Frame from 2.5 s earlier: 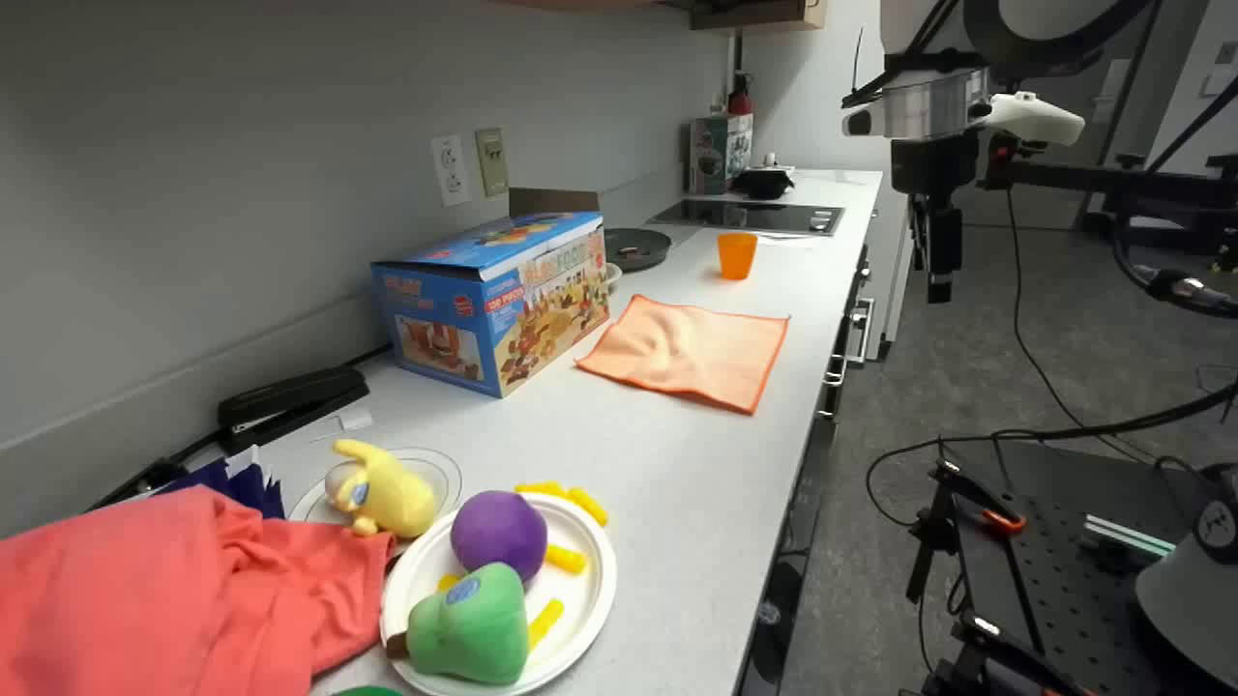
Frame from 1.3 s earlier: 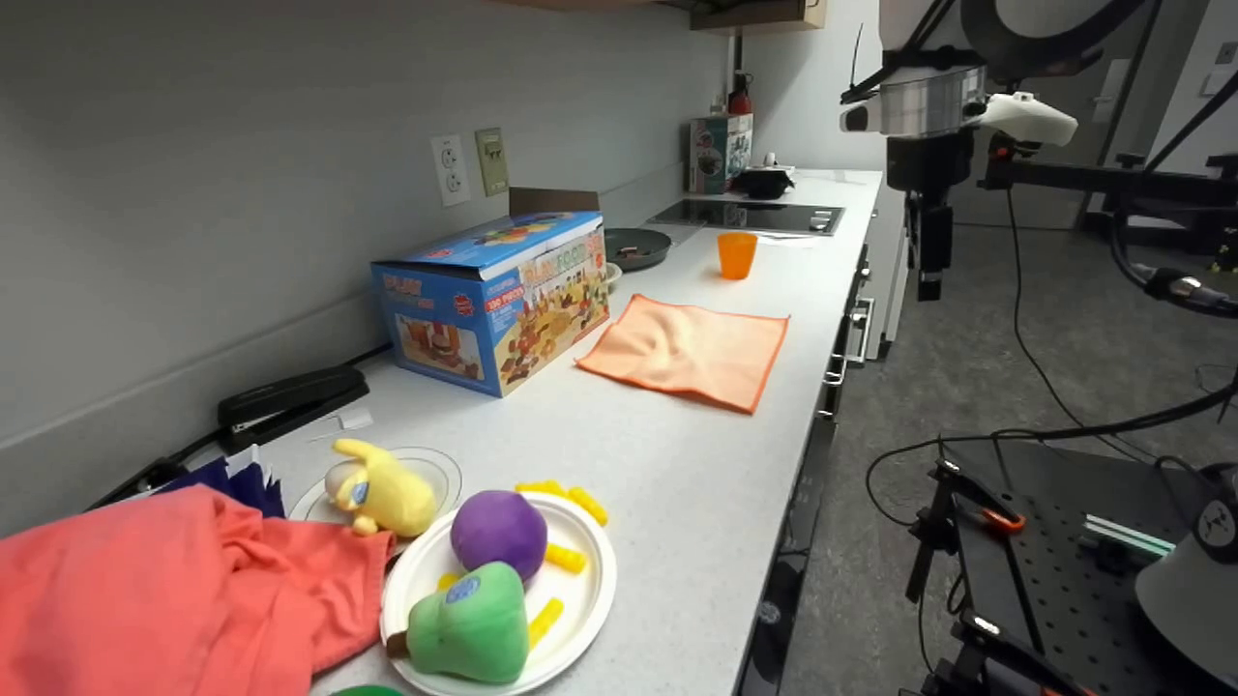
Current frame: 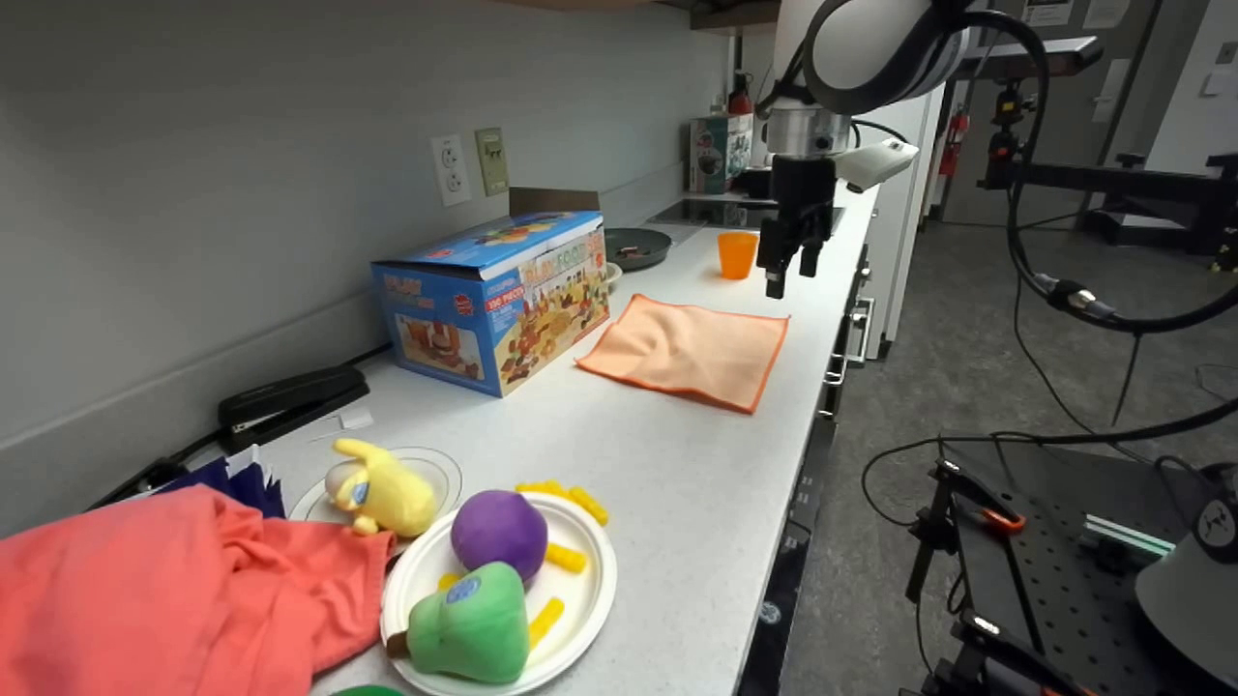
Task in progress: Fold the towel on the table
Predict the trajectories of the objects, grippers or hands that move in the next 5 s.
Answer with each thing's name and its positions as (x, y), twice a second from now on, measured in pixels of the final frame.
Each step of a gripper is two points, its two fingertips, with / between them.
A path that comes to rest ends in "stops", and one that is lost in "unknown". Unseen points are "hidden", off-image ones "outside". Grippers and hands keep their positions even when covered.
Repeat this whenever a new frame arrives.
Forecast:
orange towel: (689, 352) (689, 352) (689, 352) (689, 351) (689, 350) (690, 349) (700, 341) (703, 326) (691, 331) (675, 347) (675, 355)
gripper: (805, 275)/(776, 296) (808, 277)/(772, 294) (783, 290)/(745, 307) (779, 310)/(741, 329) (779, 323)/(744, 341) (766, 325)/(752, 332) (755, 304)/(754, 305) (731, 258)/(730, 259) (704, 288)/(703, 288) (669, 297)/(668, 297) (646, 315)/(645, 316)

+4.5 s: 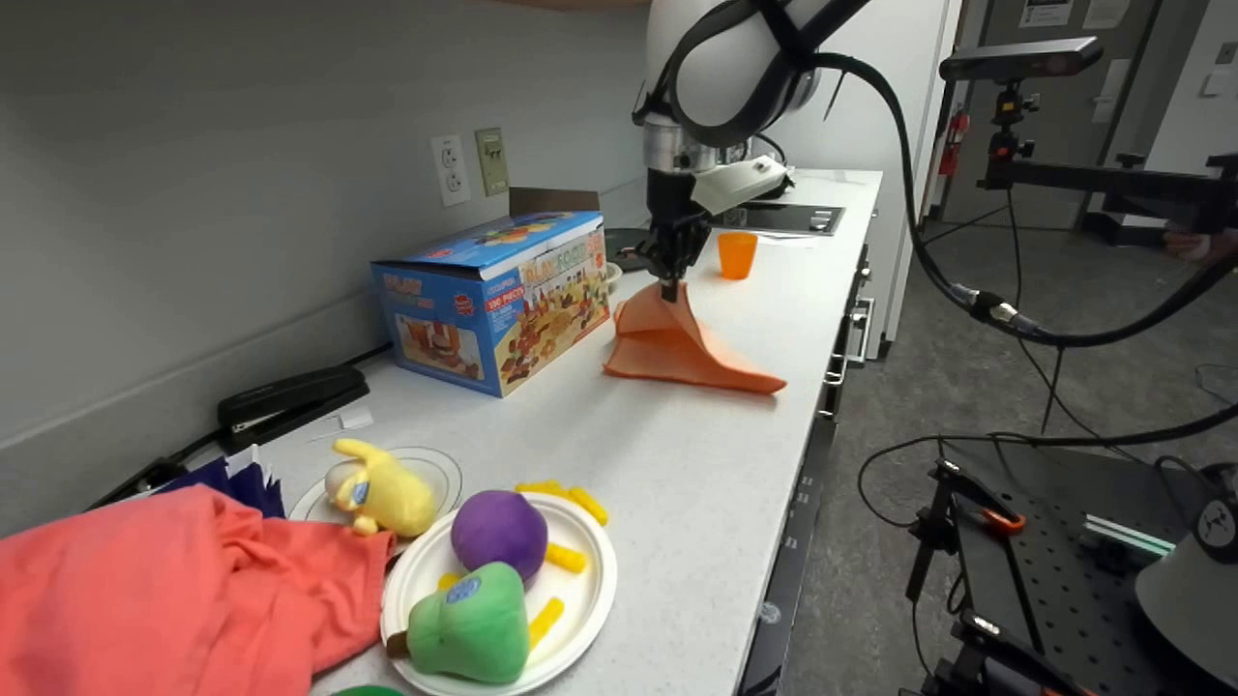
gripper: (673, 298)/(672, 299) (646, 312)/(644, 312) (656, 321)/(636, 334) (663, 253)/(619, 273) (710, 213)/(666, 228) (735, 236)/(694, 251) (718, 276)/(677, 293) (677, 308)/(635, 327) (666, 332)/(625, 353) (665, 319)/(622, 337) (694, 324)/(648, 328)

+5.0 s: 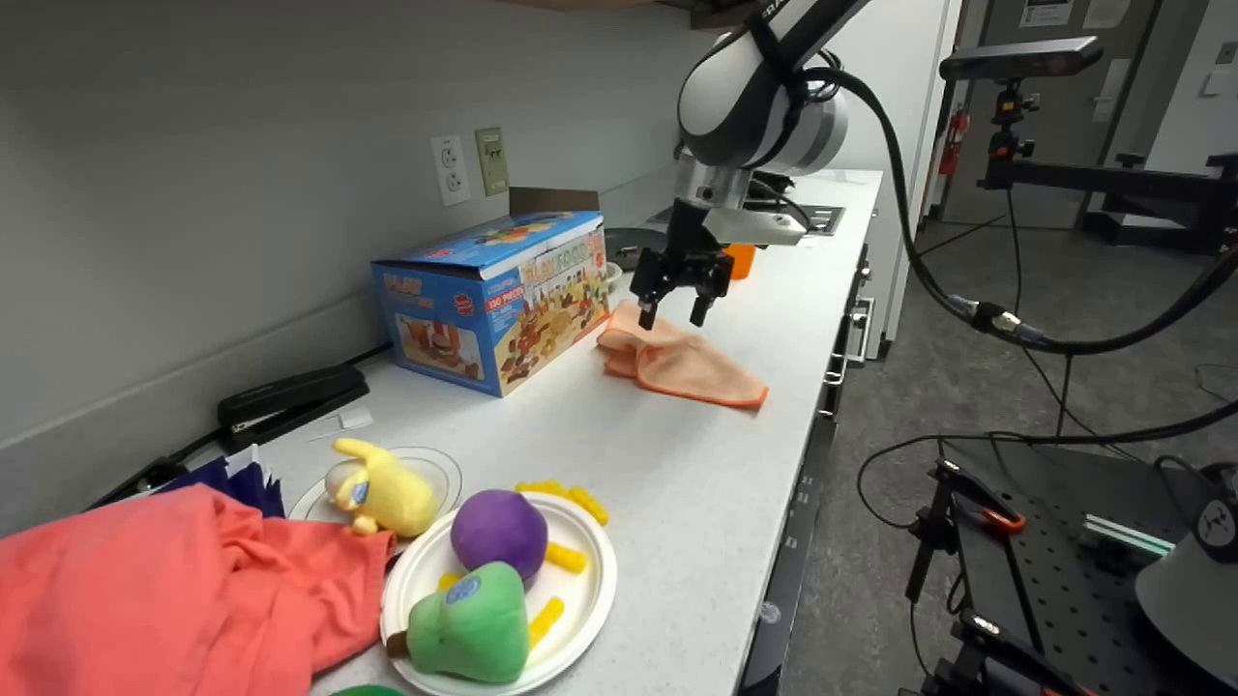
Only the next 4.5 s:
orange towel: (675, 360) (675, 360) (675, 360) (675, 360) (675, 360) (681, 358) (676, 362) (657, 375) stops
gripper: (694, 324)/(648, 328) (720, 318)/(674, 320) (701, 325)/(655, 328) (671, 333)/(631, 337) (657, 348)/(645, 350) (660, 345)/(660, 345) (620, 328)/(619, 329) (606, 343)/(598, 352) (623, 318)/(599, 343) (685, 260)/(663, 286)

